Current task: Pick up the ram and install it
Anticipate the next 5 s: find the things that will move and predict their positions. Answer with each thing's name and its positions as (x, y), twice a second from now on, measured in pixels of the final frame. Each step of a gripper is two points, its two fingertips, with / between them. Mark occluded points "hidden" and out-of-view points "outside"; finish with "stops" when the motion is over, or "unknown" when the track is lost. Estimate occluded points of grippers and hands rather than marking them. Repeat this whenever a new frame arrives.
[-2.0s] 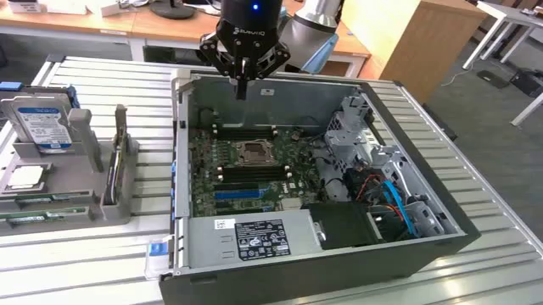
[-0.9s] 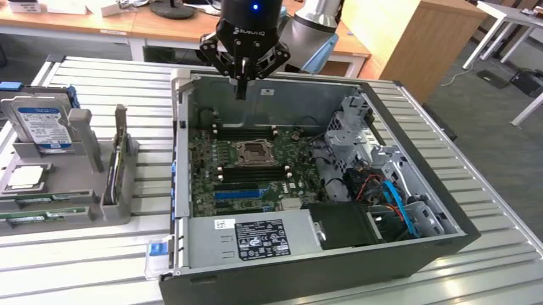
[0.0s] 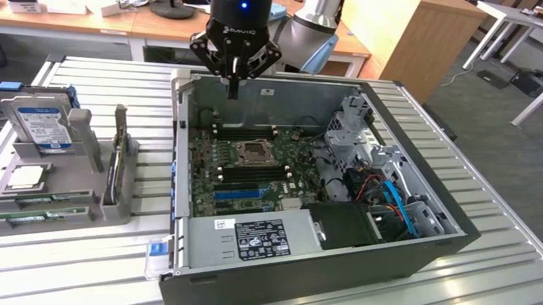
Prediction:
black Robotiq gripper: (230, 99)/(235, 99) (220, 99)/(225, 99) (210, 98)/(216, 98) (199, 98)/(205, 98) (189, 98)/(194, 98) (180, 97)/(186, 97) (165, 97)/(171, 97) (152, 97)/(158, 97) (139, 97)/(145, 97) (126, 96)/(133, 96) (114, 95)/(120, 95)

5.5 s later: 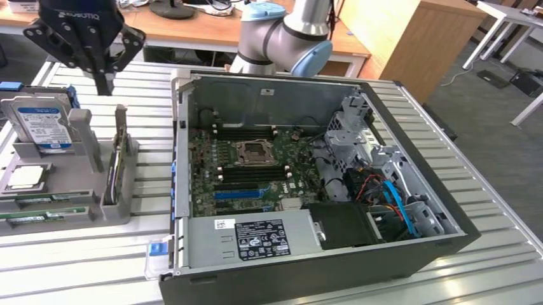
black Robotiq gripper: (101, 95)/(108, 95) (88, 94)/(95, 94) (74, 94)/(81, 94) (61, 94)/(68, 94) (48, 93)/(55, 93) (41, 95)/(49, 95) (35, 96)/(43, 96) (29, 98)/(37, 98) (23, 99)/(31, 99) (19, 101)/(28, 101) (18, 103)/(26, 103)

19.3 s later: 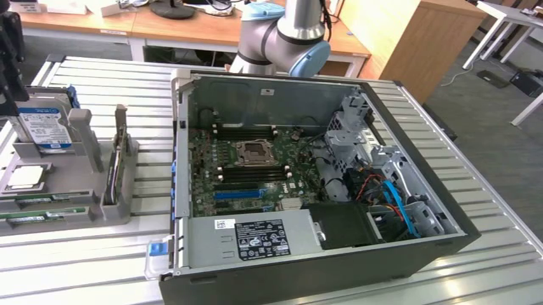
black Robotiq gripper: (10, 114)/(21, 100) (13, 120)/(24, 104) (15, 124)/(26, 108) (17, 128)/(28, 113) (19, 132)/(30, 117) (21, 136)/(32, 121) (23, 140)/(33, 124) (24, 143)/(35, 128) (26, 146)/(36, 131) (27, 148)/(37, 133) (24, 153)/(34, 137)

